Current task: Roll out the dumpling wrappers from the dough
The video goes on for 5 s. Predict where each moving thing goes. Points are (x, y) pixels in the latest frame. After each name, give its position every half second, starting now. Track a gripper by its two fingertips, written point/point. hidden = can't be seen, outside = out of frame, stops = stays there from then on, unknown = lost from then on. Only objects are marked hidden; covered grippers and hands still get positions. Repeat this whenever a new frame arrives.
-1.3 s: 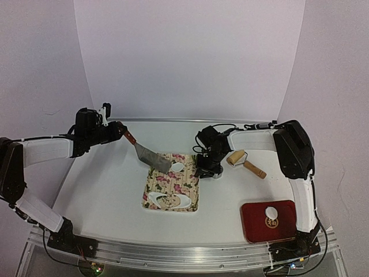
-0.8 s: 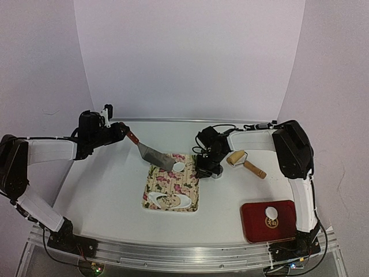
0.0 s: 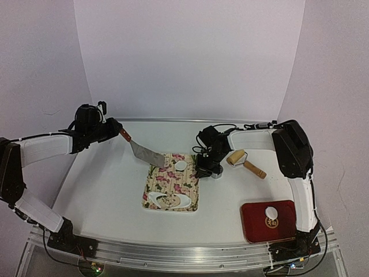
metal spatula with wooden handle: (143, 150) (152, 154) (160, 156) (166, 158) (168, 159) (168, 162) (168, 161) (178, 163) (210, 173) (244, 202) (251, 193)
round white dumpling wrapper: (180, 166) (180, 166) (187, 165) (192, 166) (192, 167) (191, 169) (191, 169) (205, 173) (237, 188) (263, 220) (264, 217)
left gripper: (122, 125)/(118, 132) (129, 128)/(125, 135) (137, 131)/(133, 138) (143, 135)/(139, 141) (143, 139)/(140, 145) (142, 141)/(139, 147) (140, 140)/(137, 146) (150, 137)/(146, 143) (182, 139)/(178, 146) (231, 167)/(225, 171) (249, 160)/(243, 164)
right gripper: (195, 176)/(199, 177) (194, 176)/(198, 177) (194, 176)/(198, 177) (194, 176)/(198, 177) (195, 173)/(200, 175) (197, 162)/(208, 165) (207, 152)/(218, 156) (238, 134)/(248, 140) (248, 128)/(258, 134) (250, 131)/(261, 138) (251, 133)/(261, 139)

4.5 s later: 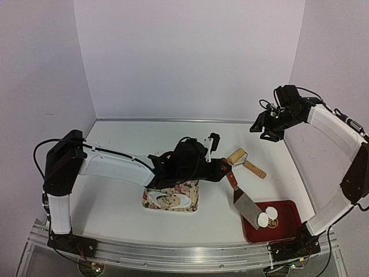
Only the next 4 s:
metal spatula with wooden handle: (244, 202) (251, 193) (223, 170) (154, 139) (119, 143) (122, 160) (125, 163) stops
left gripper: (231, 167)/(225, 171) (249, 160)/(243, 164) (212, 135)/(207, 141) (131, 109)/(127, 116) (94, 119)/(90, 125) (97, 139)/(90, 147) (95, 139)/(88, 151) (73, 112)/(83, 127) (66, 108)/(76, 122)
right gripper: (250, 131)/(261, 138) (251, 133)/(261, 139) (252, 131)/(262, 138) (253, 128)/(263, 135) (253, 130)/(264, 137) (253, 134)/(266, 141) (258, 133)/(271, 140) (272, 123)/(276, 132) (282, 128)/(285, 144)

